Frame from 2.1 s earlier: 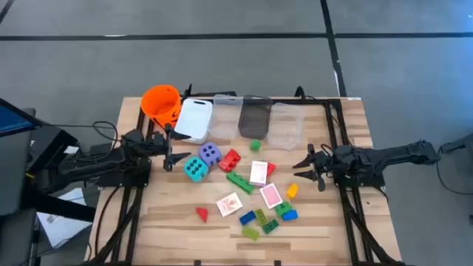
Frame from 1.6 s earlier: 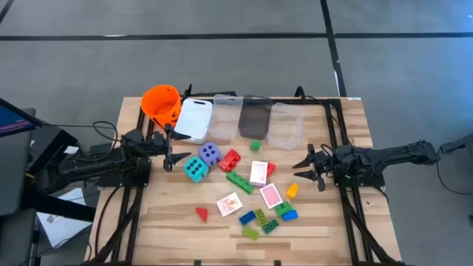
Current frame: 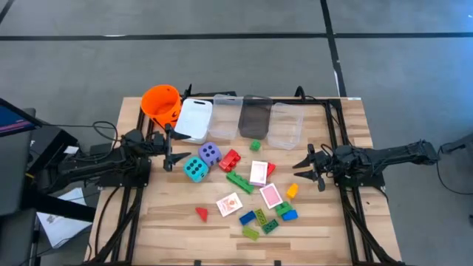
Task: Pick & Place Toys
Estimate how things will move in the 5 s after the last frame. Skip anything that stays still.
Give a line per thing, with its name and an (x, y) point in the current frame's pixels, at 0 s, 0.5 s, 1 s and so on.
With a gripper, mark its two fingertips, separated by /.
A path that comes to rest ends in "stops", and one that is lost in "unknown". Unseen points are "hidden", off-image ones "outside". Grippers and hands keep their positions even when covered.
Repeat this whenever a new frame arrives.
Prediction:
robot's left gripper: (192, 138)/(192, 153) (191, 137)/(189, 150) (187, 126)/(191, 137) (186, 123)/(188, 133) (195, 139)/(195, 147) (197, 145)/(196, 153) (192, 135)/(190, 147) (183, 123)/(182, 137) (190, 128)/(189, 140) stops
robot's right gripper: (293, 174)/(292, 168) (293, 170)/(292, 164) (294, 163)/(293, 157) (295, 164)/(293, 158) (265, 156)/(267, 151) (238, 168)/(241, 163) (251, 175)/(254, 173) (247, 183)/(249, 182) (258, 188)/(259, 186) (255, 204)/(260, 188) (255, 195)/(258, 183)

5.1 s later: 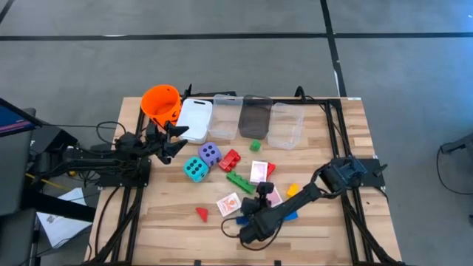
white and purple card box: (259, 173) (259, 173) (259, 173) (252, 172) (246, 165) (255, 132) (286, 114) (286, 123) stops
small red block: (269, 170) (269, 170) (269, 170) (268, 176) (267, 180) hidden (266, 180) stops
robot's left gripper: (189, 128)/(188, 140) (190, 128)/(188, 140) (190, 128)/(188, 140) (190, 128)/(188, 140) (191, 129)/(190, 141) (193, 132)/(193, 143) (195, 136)/(195, 146) (196, 140)/(197, 150) (191, 127)/(195, 137) (189, 124)/(192, 133) (189, 123)/(192, 133)
robot's right gripper: (256, 195)/(259, 183) (256, 186)/(260, 176) (256, 182)/(260, 171) (258, 175)/(259, 173) (240, 172)/(242, 170) (252, 136)/(256, 134) (290, 115)/(293, 115) (277, 126)/(281, 123) (263, 134)/(277, 121) (278, 197)/(286, 175) (267, 193)/(279, 176)

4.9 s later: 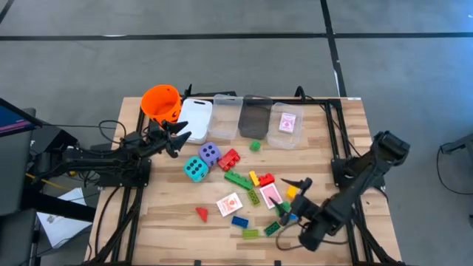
long green block: (238, 180) (238, 180) (238, 180) (238, 180) (238, 179) (239, 176) (239, 174) (241, 173) (241, 173) (241, 172) (246, 157)
robot's left gripper: (188, 123)/(192, 132) (196, 140)/(195, 153) (199, 144)/(199, 157) stops
robot's right gripper: (269, 196)/(280, 179) (259, 176)/(273, 163) (253, 178)/(263, 164) (240, 187)/(246, 172) (240, 188)/(245, 173) (238, 183)/(244, 168) (229, 189)/(233, 174) (232, 179)/(240, 165) (237, 179)/(245, 166) (238, 178)/(241, 171) (242, 158)/(247, 151)

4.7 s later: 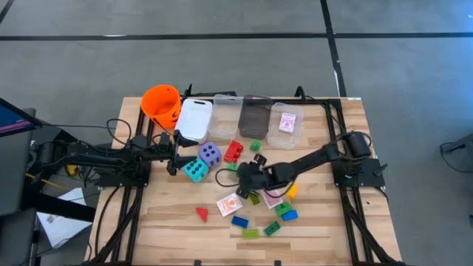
long green block: (241, 172) (249, 148) (256, 123) (257, 114) stops
robot's left gripper: (199, 144)/(197, 157) (199, 144)/(197, 157) (199, 144)/(198, 157) (199, 152)/(200, 161) (200, 147)/(199, 158) (199, 137)/(197, 152) (219, 152)/(217, 167) (229, 143)/(234, 157) (228, 139)/(237, 149) (228, 141)/(237, 149) (229, 145)/(238, 153)
robot's right gripper: (238, 174)/(241, 167) (250, 142)/(256, 136) (259, 118)/(267, 114) (248, 110)/(258, 104) (240, 150)/(249, 141) (254, 167)/(264, 159) (254, 165)/(264, 158) (254, 165)/(264, 158) (254, 157)/(264, 150) (257, 144)/(267, 136) (256, 148)/(266, 140)

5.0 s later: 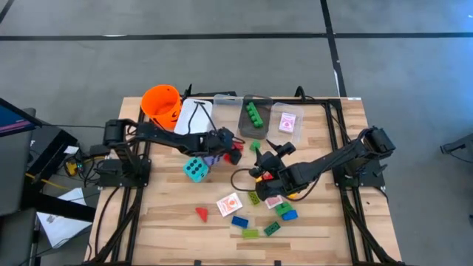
teal die: (196, 169) (179, 178) stops
purple die: (210, 154) (195, 166) (195, 166) (195, 166) (195, 166) (195, 166) (195, 166) (195, 166) (195, 166) (195, 166) hidden
robot's left gripper: (229, 145)/(238, 153) (215, 155)/(225, 165) (223, 148)/(232, 155) (224, 149)/(233, 157) (225, 148)/(238, 159) (227, 150)/(240, 160) (226, 154)/(239, 164) (223, 157)/(235, 167) (223, 158)/(230, 165) (227, 168)/(232, 178) (231, 145)/(237, 156)
robot's right gripper: (256, 148)/(266, 140) (256, 149)/(265, 142) (256, 150)/(265, 142) (256, 151)/(265, 144) (255, 152)/(265, 144) (255, 152)/(265, 144) (255, 152)/(265, 144) (255, 152)/(265, 144) (256, 155)/(266, 147) (258, 158)/(268, 150) (260, 159)/(271, 151)

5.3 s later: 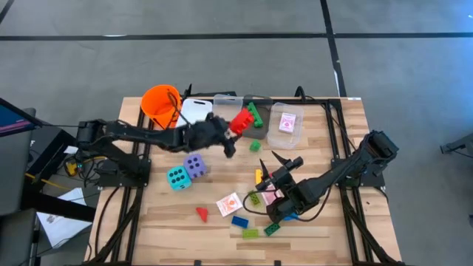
red wagon block: (242, 121) (252, 115) (254, 118) (248, 121) stops
small green block: (255, 146) (255, 146) (255, 146) (255, 146) (255, 146) (255, 146) (255, 146) (256, 149) (257, 151) (258, 156) (258, 161)
robot's left gripper: (236, 124)/(242, 134) (249, 118)/(255, 126) (250, 116)/(256, 125) (256, 149)/(255, 162) (252, 148)/(253, 163) (249, 141)/(250, 156) (250, 141)/(253, 155) (252, 146)/(254, 159) (253, 155)/(253, 168) (255, 150)/(256, 163) (259, 150)/(259, 164)

